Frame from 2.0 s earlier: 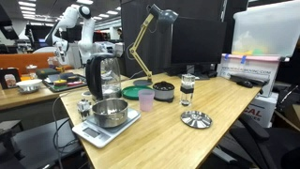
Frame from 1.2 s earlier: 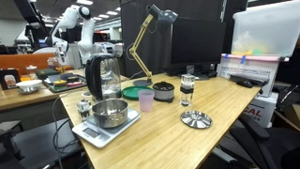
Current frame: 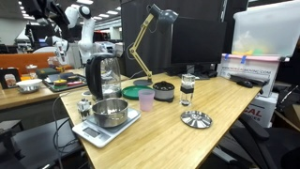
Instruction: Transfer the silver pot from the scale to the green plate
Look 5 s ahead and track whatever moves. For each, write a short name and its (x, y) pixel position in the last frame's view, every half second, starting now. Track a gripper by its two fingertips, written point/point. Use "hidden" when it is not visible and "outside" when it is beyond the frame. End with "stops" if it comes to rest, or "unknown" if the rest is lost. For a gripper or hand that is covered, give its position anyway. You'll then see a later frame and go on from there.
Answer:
silver pot: (110, 113) (110, 113) (110, 113) (110, 113) (110, 113) (110, 113) (110, 113) (110, 113) (112, 112) (115, 105) (117, 97)
black robot gripper: (57, 34)/(68, 40) (63, 58)/(78, 56) (84, 75)/(95, 72) (88, 78)/(99, 75) (96, 86)/(110, 84) (113, 98)/(125, 93) (119, 104)/(130, 98) (117, 109)/(128, 105) (122, 109)/(126, 106) (124, 100)/(127, 99) (125, 92)/(127, 91)

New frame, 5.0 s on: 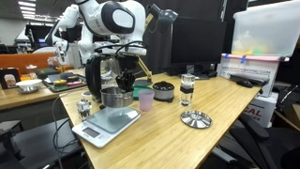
silver pot: (117, 97) (123, 87) (128, 78) (131, 78) (132, 80) (133, 82) (134, 85) (134, 87) stops
black robot gripper: (125, 92)/(127, 91) (129, 82)/(131, 82) (133, 74)/(135, 73) (135, 74)/(137, 73) (135, 76)/(137, 75) (136, 78)/(138, 78) (137, 81)/(138, 80) (137, 84)/(139, 82) (137, 83)/(141, 81) (138, 80)/(142, 78) (137, 78)/(142, 76)

